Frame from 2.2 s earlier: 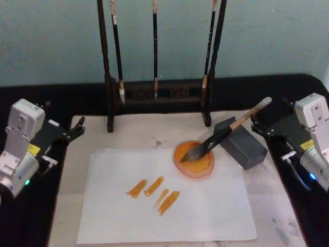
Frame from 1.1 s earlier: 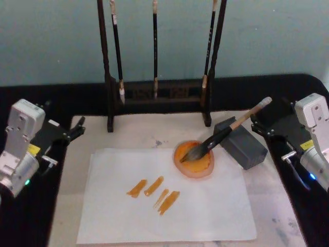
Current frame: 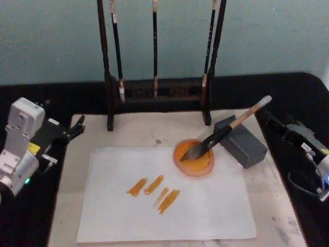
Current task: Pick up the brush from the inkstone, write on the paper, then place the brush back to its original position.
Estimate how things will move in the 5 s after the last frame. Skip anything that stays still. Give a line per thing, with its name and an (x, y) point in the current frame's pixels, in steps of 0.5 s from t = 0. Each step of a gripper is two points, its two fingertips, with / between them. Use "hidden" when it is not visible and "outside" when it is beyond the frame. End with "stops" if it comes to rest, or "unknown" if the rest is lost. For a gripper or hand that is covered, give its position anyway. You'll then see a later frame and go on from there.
large calligraphy brush with wooden handle: (224, 132) (224, 132) (224, 132) (224, 132) (224, 132) (224, 132) (224, 132) (224, 130) (223, 124) (222, 108) (215, 96)
robot's right gripper: (265, 112)/(287, 116) (270, 111)/(282, 123) (257, 101)/(265, 114) (252, 97)/(261, 111) (249, 93)/(259, 106) (250, 93)/(259, 106) (252, 97)/(257, 103) (254, 99)/(256, 102) (251, 89)/(252, 92) (241, 66)/(244, 68) (225, 41)/(229, 40)

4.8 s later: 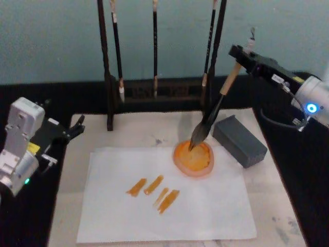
large calligraphy brush with wooden handle: (221, 99) (203, 100) (181, 118) (160, 139) (148, 151) (150, 153) (158, 146) (166, 143) (165, 142) (153, 147) (152, 156)
robot's right gripper: (234, 48)/(238, 47) (208, 42)/(212, 39) (167, 73)/(171, 68) (141, 94)/(145, 89) (130, 105)/(134, 100) (131, 108)/(135, 103) (141, 100)/(145, 96) (151, 100)/(155, 95) (152, 98)/(156, 93) (135, 104)/(138, 99) (137, 116)/(141, 111)

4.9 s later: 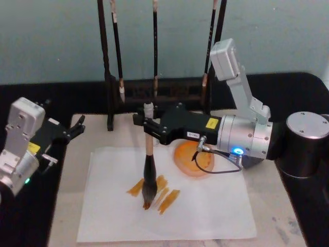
large calligraphy brush with wooden handle: (150, 157) (159, 149) (167, 145) (167, 142) (166, 140) (169, 132) (190, 110) (216, 115) (226, 121) (226, 124) (223, 124)
robot's right gripper: (135, 116)/(138, 111) (147, 107)/(151, 103) (157, 102)/(161, 97) (157, 98)/(162, 94) (155, 93)/(159, 89) (159, 88)/(163, 84) (201, 56)/(205, 54) (240, 61)/(242, 63) (255, 77)/(256, 80) (253, 86)/(254, 89) (251, 88)/(252, 91)

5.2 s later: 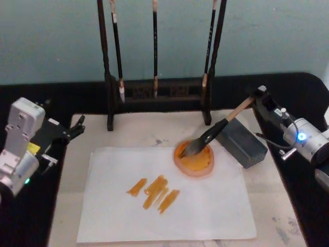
robot's right gripper: (249, 89)/(250, 93) (250, 93)/(251, 97) (249, 96)/(250, 99) (250, 96)/(251, 100) (249, 97)/(251, 100) (249, 95)/(250, 98) (248, 93)/(251, 100) (248, 89)/(254, 104) (255, 95)/(268, 112) (238, 88)/(267, 85) (222, 97)/(253, 87)

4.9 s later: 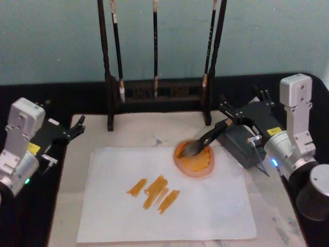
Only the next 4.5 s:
robot's right gripper: (222, 96)/(253, 86) (225, 103)/(256, 94) stops

